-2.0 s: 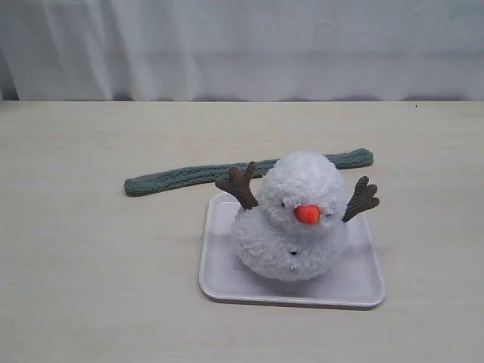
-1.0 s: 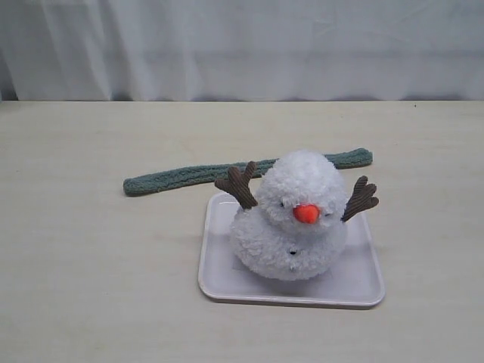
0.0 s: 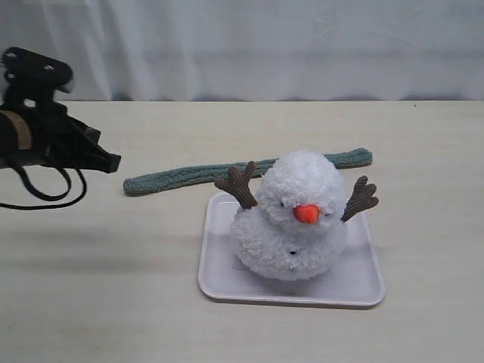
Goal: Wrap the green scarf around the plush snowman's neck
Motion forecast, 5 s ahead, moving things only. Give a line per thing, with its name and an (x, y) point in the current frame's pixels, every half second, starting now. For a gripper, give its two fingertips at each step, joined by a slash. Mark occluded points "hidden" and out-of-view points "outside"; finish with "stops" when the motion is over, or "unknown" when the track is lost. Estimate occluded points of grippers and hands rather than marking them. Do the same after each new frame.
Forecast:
green scarf: (248, 170) (248, 170) (248, 170) (248, 170) (248, 170) (248, 171) (246, 175) (260, 143) (311, 119) (370, 115) (393, 88)
robot's left gripper: (101, 141)/(101, 141) (112, 160)/(112, 160) (158, 186)/(160, 193) (171, 159)/(182, 200) (172, 175)/(181, 215) (173, 171)/(183, 207) (180, 205)/(180, 206) (218, 114)/(218, 114) (318, 68)/(318, 69) (433, 3)/(433, 4) outside

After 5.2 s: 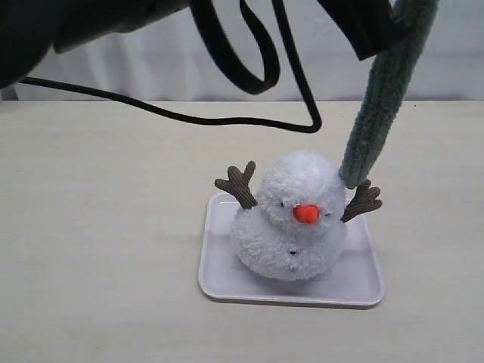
green scarf: (393, 72) (404, 122) (415, 173) (388, 165) (352, 142) (338, 154) (325, 169) (311, 185) (300, 200) (298, 208) (293, 212)
robot's left gripper: outside outside outside outside (338, 51)/(339, 51) (312, 77)/(312, 78) (288, 116)/(289, 117) (248, 158)/(249, 158) (256, 199)/(257, 199) (255, 226)/(256, 226) (245, 239)/(245, 240)

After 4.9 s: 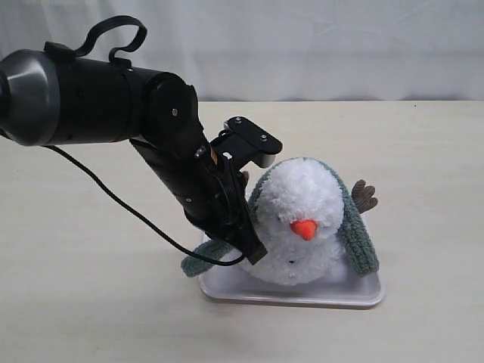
robot's left gripper: (244, 242)/(245, 243) (243, 245)/(243, 246) (239, 238)/(249, 251) (228, 227)/(247, 254) (253, 144)/(278, 171) (322, 154)/(328, 164) (318, 98)/(318, 98) (79, 60)/(79, 60) outside outside (20, 171)/(20, 171)

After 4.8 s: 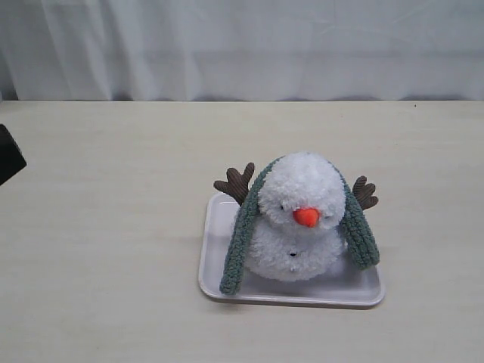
robot's left gripper: (6, 147)/(6, 147) (34, 200)/(34, 200) (40, 217)/(40, 217) stops
robot's right gripper: outside outside outside outside outside (436, 164)/(442, 163) (482, 124)/outside (378, 208)/(406, 199) (353, 236)/(377, 220) (348, 218)/(358, 213) (342, 194)/(344, 193)

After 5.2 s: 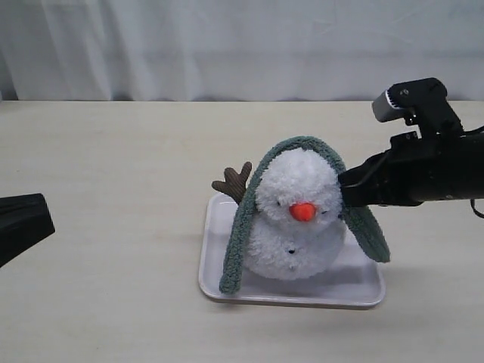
green scarf: (300, 203) (295, 209) (292, 214) stops
robot's left gripper: (41, 220)/(41, 220) (41, 220)/(41, 220) (41, 220)/(41, 220) (41, 220)/(41, 220) (41, 220)/(41, 220) (41, 220)/(41, 220) (13, 138)/(13, 138) (164, 169)/(164, 169) (14, 111)/(14, 111) (125, 129)/(125, 129) (92, 167)/(92, 167)
robot's right gripper: (340, 183)/(342, 182) (339, 195)/(341, 195) (348, 218)/(351, 217) (345, 231)/(353, 230) (331, 242)/(359, 236) (341, 257)/(368, 249) (332, 252)/(358, 243) (332, 251)/(358, 242) stops

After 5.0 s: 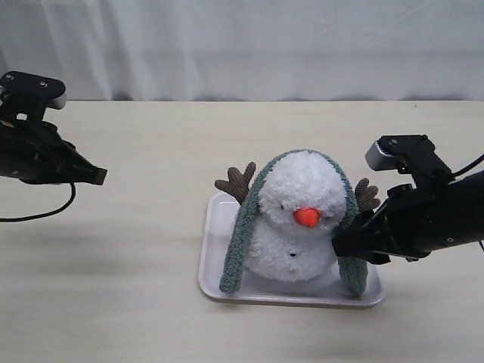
green scarf: (293, 216) (293, 216) (293, 216) (292, 216) (291, 217) (288, 216) (286, 219) (282, 225) (279, 235) stops
white plush snowman: (294, 218) (294, 218) (294, 218) (295, 218) (295, 218) (294, 218) (294, 220) (296, 224) (293, 228) (289, 230) (289, 229)
white rectangular tray: (291, 252) (291, 252) (291, 252) (291, 252) (291, 252) (291, 252) (291, 252) (290, 251) (289, 254) (284, 260) (284, 260)
robot's left gripper: (92, 167)/(92, 167) (116, 167)/(116, 167) (198, 226)/(202, 231) (243, 225)/(260, 249) (254, 230)/(261, 238) (246, 249)/(247, 249) (237, 247)/(238, 248) (236, 251)/(237, 252) (233, 269)/(234, 269) (241, 269)/(243, 271) (228, 253)/(254, 283)
robot's right gripper: (333, 248)/(359, 240) (333, 248)/(359, 240) (332, 250)/(359, 242) (332, 249)/(359, 242) (333, 247)/(357, 241) (343, 235)/(345, 235) (344, 227)/(347, 226) (350, 254)/(352, 253) (340, 254)/(342, 254) (337, 255)/(340, 255) (335, 255)/(342, 254)

